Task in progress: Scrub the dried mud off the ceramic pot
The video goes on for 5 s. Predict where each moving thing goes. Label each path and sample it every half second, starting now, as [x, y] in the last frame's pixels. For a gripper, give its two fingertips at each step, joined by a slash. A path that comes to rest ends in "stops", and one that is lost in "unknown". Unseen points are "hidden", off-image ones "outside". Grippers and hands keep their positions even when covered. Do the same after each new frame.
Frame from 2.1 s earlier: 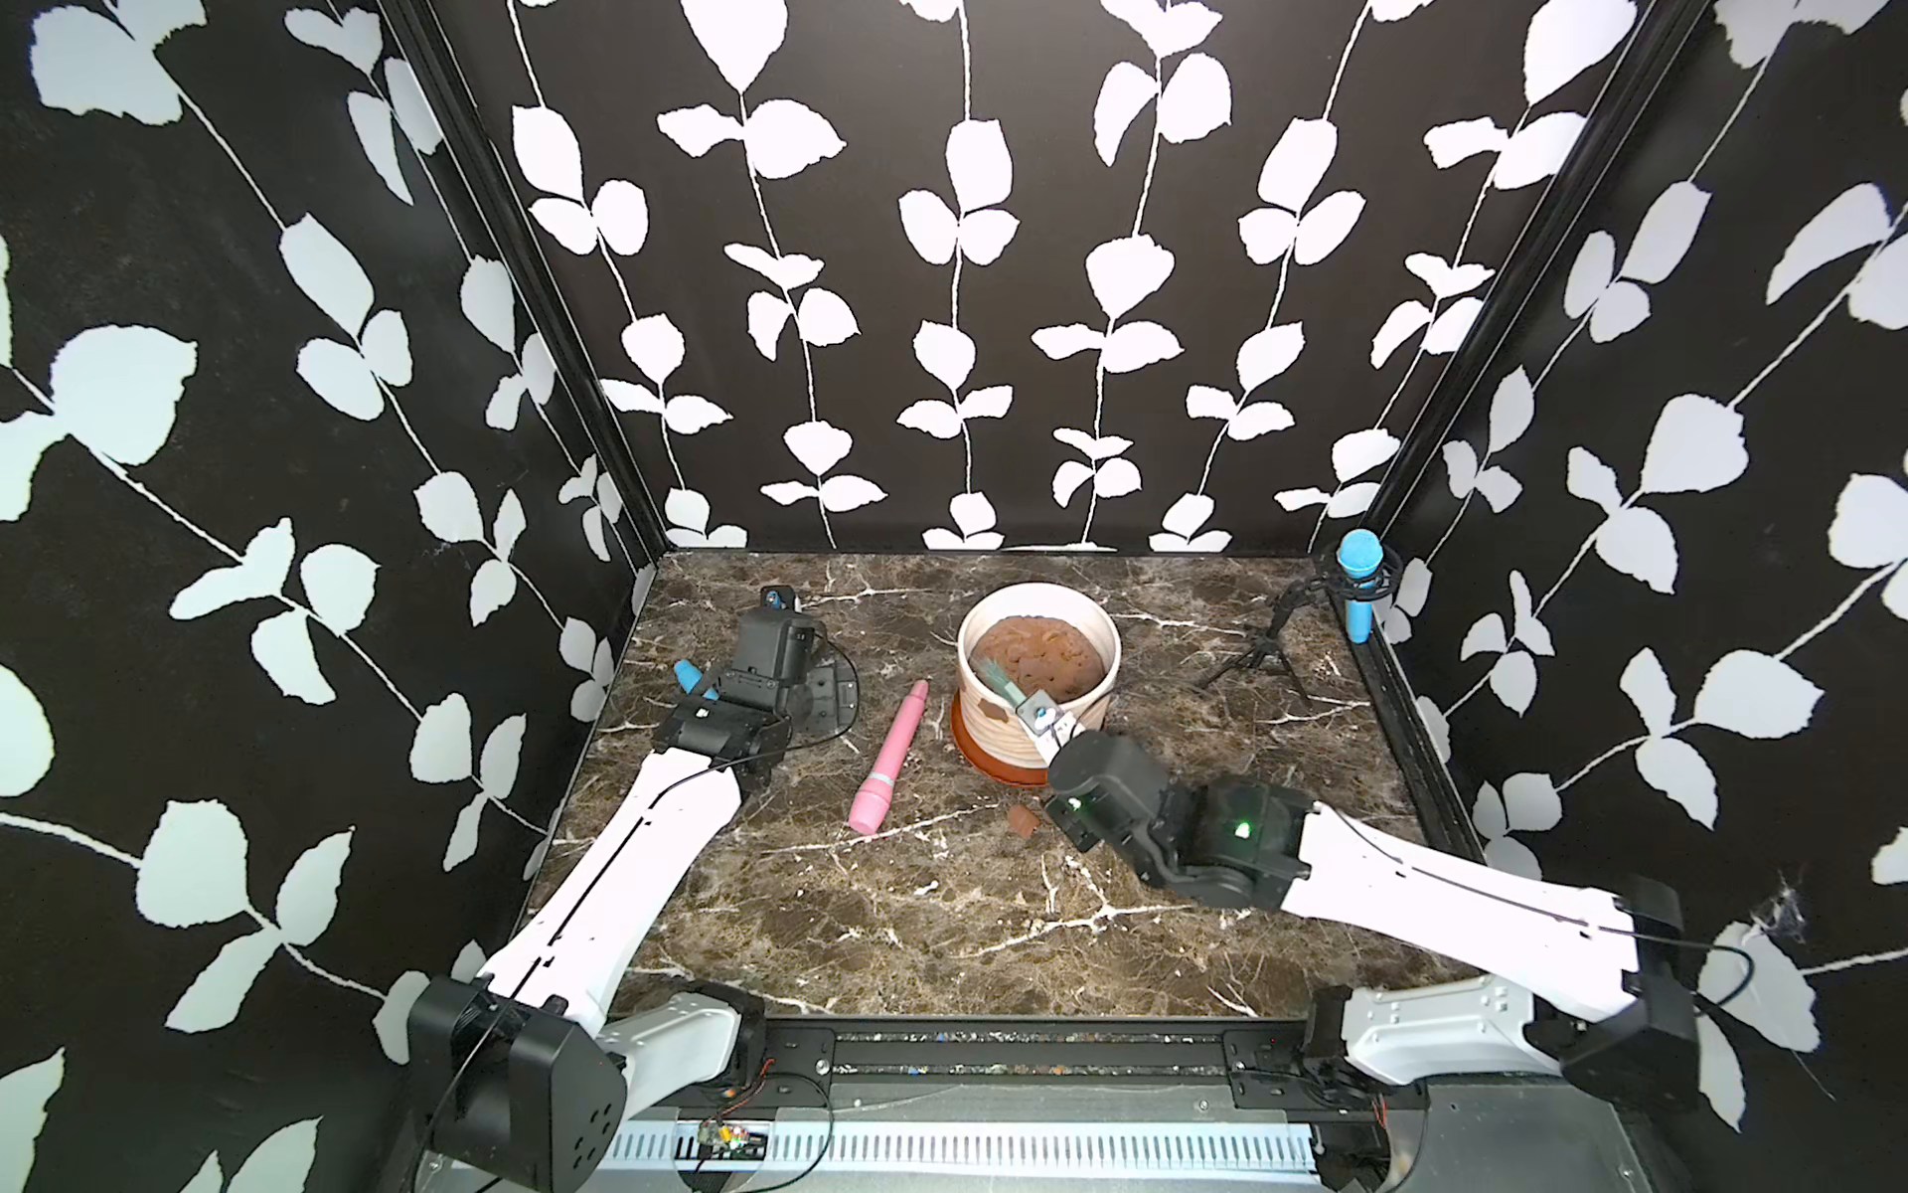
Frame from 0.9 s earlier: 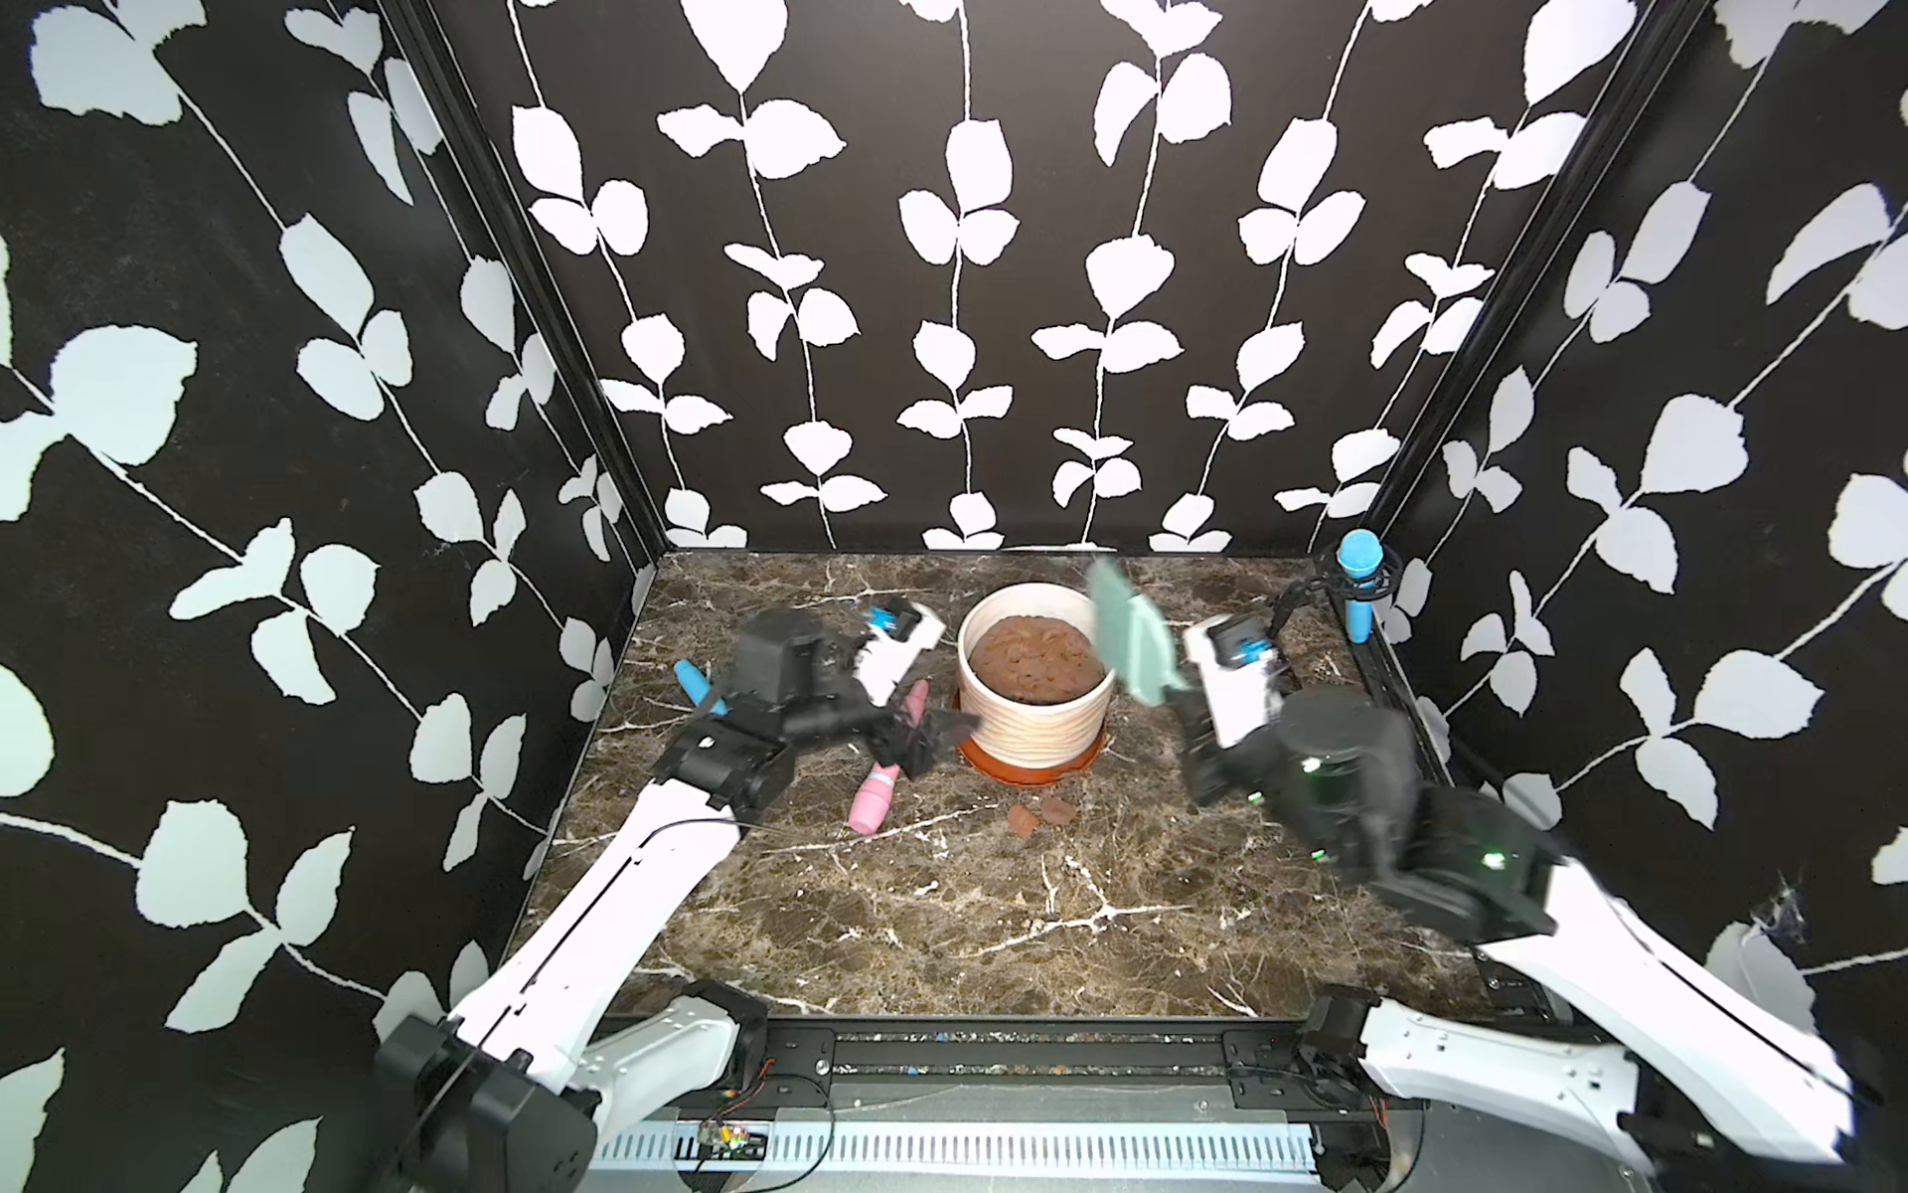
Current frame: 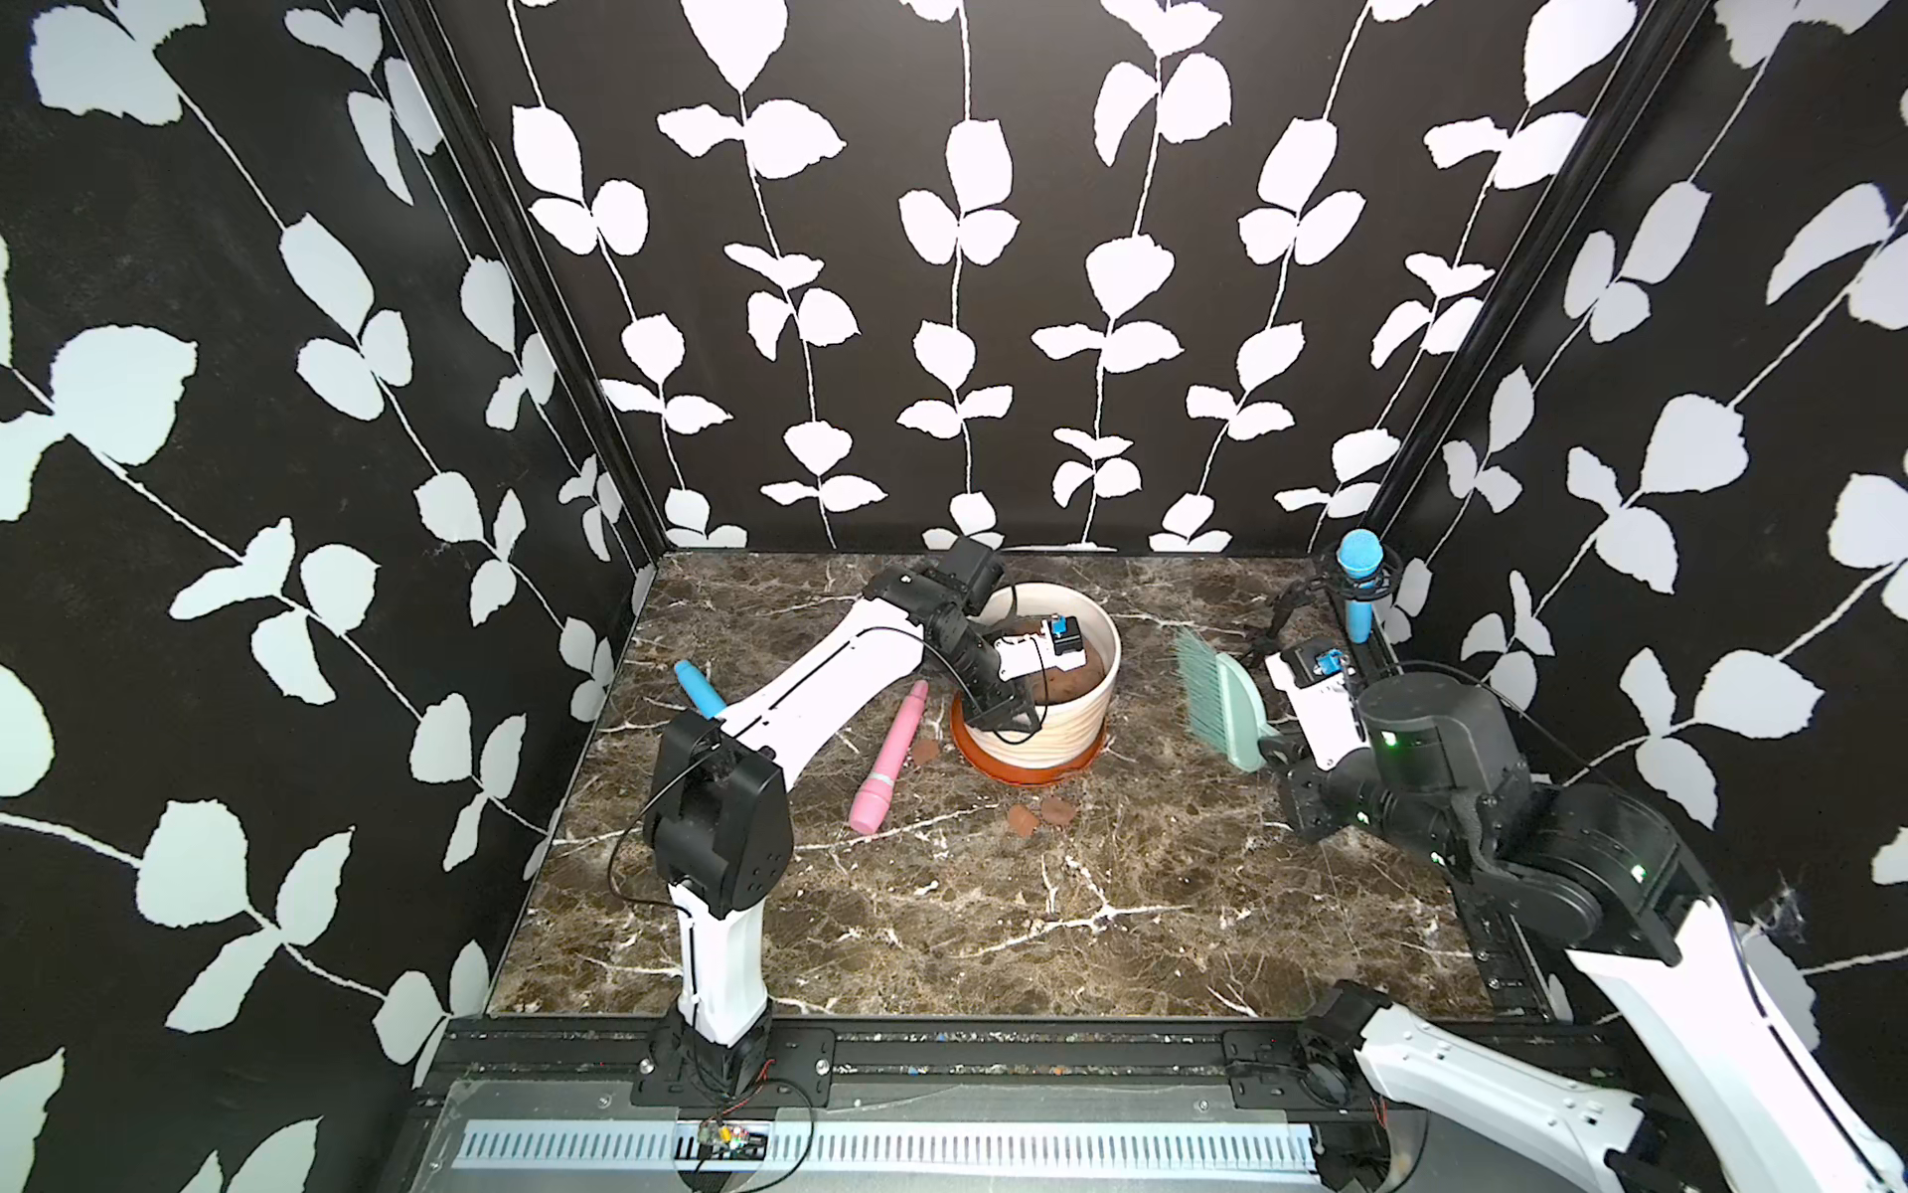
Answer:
terracotta saucer: [1029, 725] [1029, 725] [1030, 727] [1031, 729] [1031, 729] [1015, 725] [1039, 700] stops
green hand brush: [1231, 704] [1228, 686] [1235, 692] [1241, 698] [1244, 706] [1199, 746] [1168, 776] [1132, 739] [1093, 674] [1067, 658] [1044, 681]
left gripper: [1037, 725]/[1029, 704] [1043, 719]/[1031, 701] [1069, 720]/[1053, 704] [1095, 721]/[1075, 707] [1114, 722]/[1090, 710] [1093, 699]/[1069, 690] [1119, 653]/[1095, 647] [1104, 642]/[1078, 633] [952, 641]/[925, 637] [890, 668]/[863, 665] [887, 677]/[860, 674]
right gripper: [1261, 746]/[1273, 737] [1255, 728]/[1267, 719] [1260, 737]/[1273, 728] [1265, 746]/[1279, 738] [1270, 757]/[1285, 748] [1234, 788]/[1246, 776] [1209, 804]/[1218, 792] [1168, 763]/[1177, 752] [1131, 698]/[1140, 686] [1110, 680]/[1119, 668] [1091, 702]/[1098, 690]

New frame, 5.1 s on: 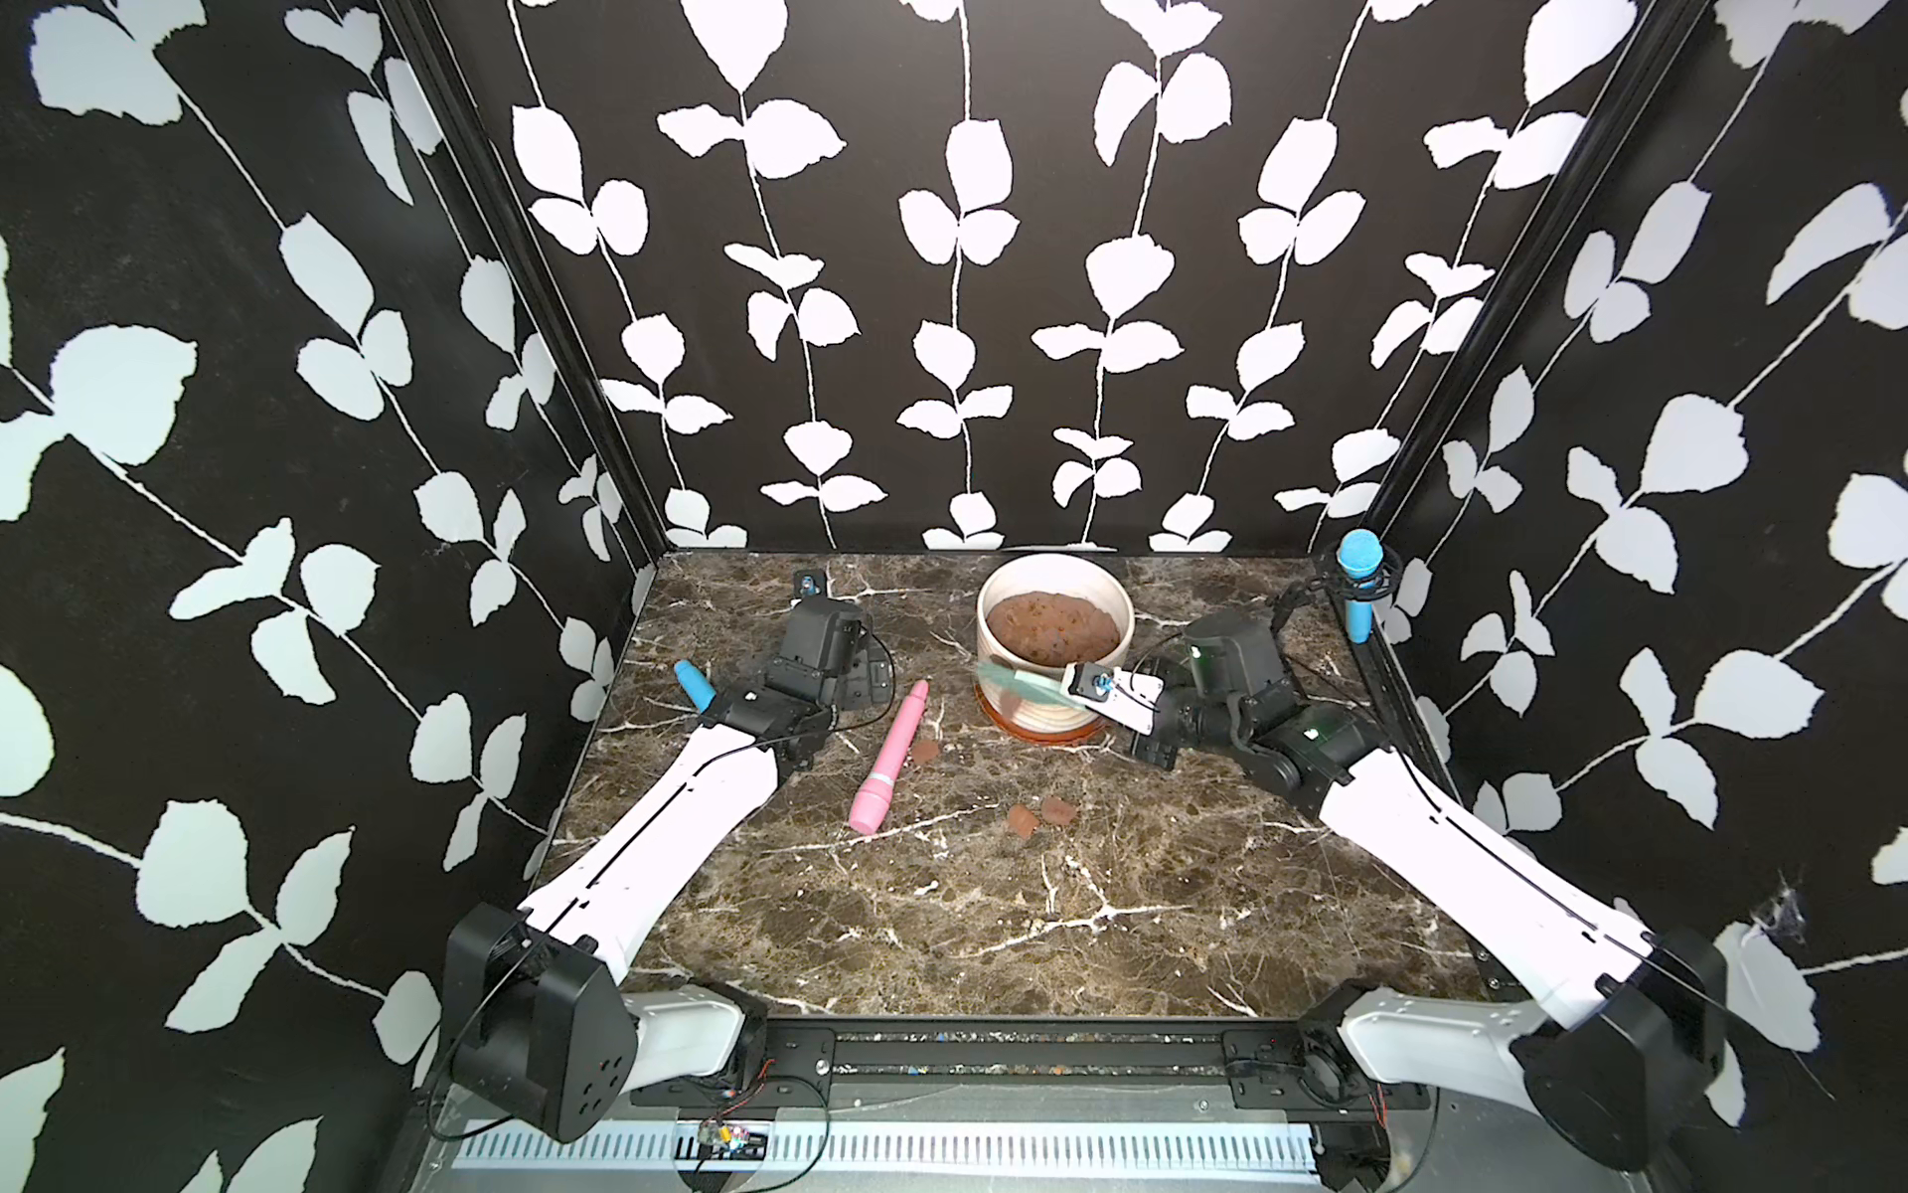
green hand brush: [1037, 689] [1031, 761] [1012, 865] [1067, 893] [1029, 895] [1008, 775] [1021, 620] [1021, 629] [997, 627] [976, 644] [993, 689]
right gripper: [1085, 710]/[1091, 698] [1085, 777]/[1089, 763] [1058, 866]/[1054, 853] [1104, 886]/[1096, 874] [1079, 892]/[1073, 877] [1054, 794]/[1057, 780] [1035, 674]/[1050, 666] [1021, 663]/[1036, 657] [1000, 665]/[1015, 659] [992, 689]/[1006, 680] [1031, 746]/[1043, 734]

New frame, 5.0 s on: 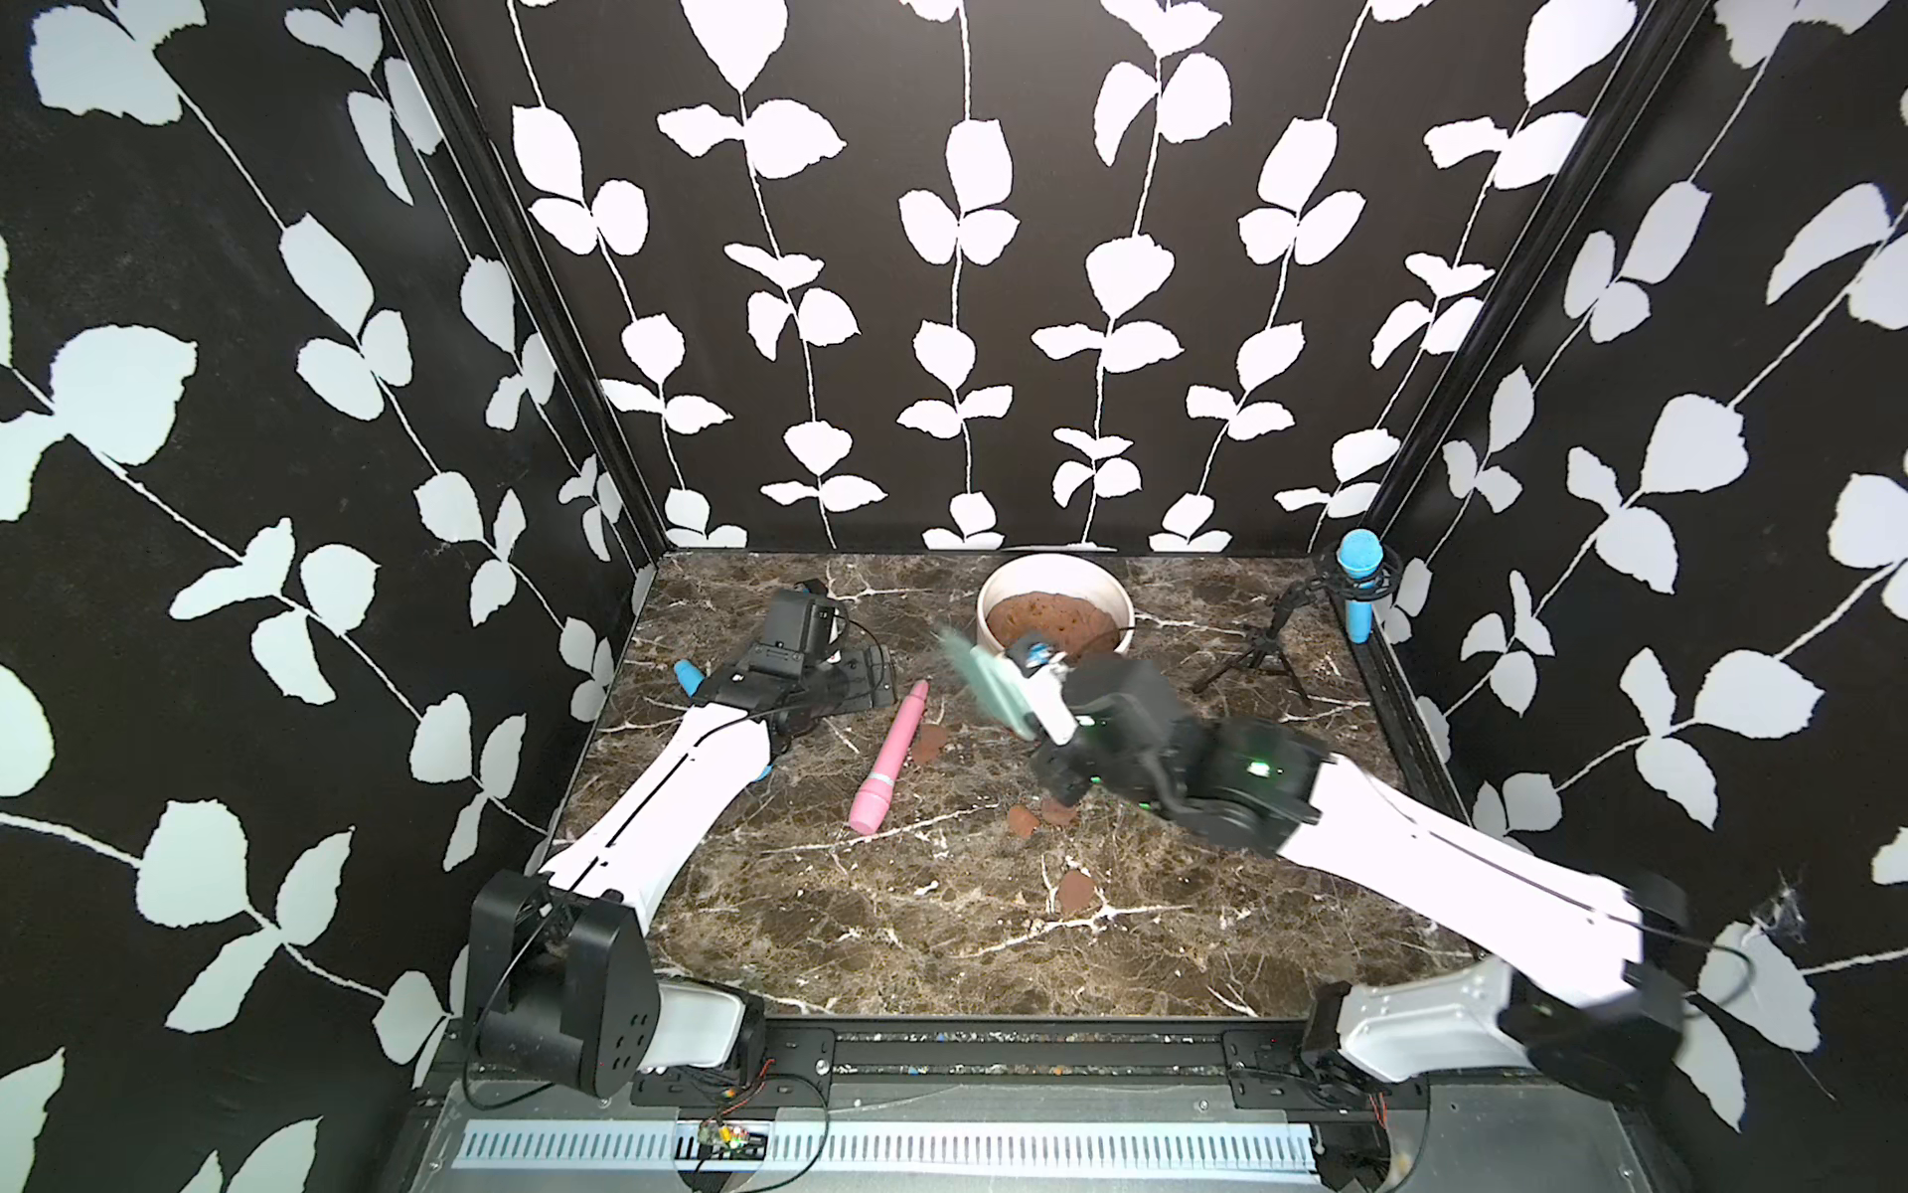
green hand brush: [993, 689] [1176, 743] [1197, 809] [1215, 747] [1211, 769] [1191, 807] stops
left gripper: [888, 686]/[868, 680] [896, 695]/[885, 676] [925, 693]/[915, 669] [1018, 687]/[1004, 666] [1043, 707]/[1028, 686] [974, 722]/[952, 706] [897, 737]/[863, 726] [839, 757]/[797, 750] [862, 800]/[817, 788] [828, 779]/[781, 773] [825, 765]/[778, 759]
right gripper: [1031, 746]/[1043, 734] [1199, 780]/[1210, 768] [1216, 828]/[1225, 816] [1236, 768]/[1245, 756] [1232, 788]/[1241, 776] [1235, 807]/[1247, 789] [1289, 788]/[1308, 757] [1317, 771]/[1344, 735] [1241, 762]/[1284, 758] [1218, 745]/[1266, 745] [1221, 737]/[1269, 737]

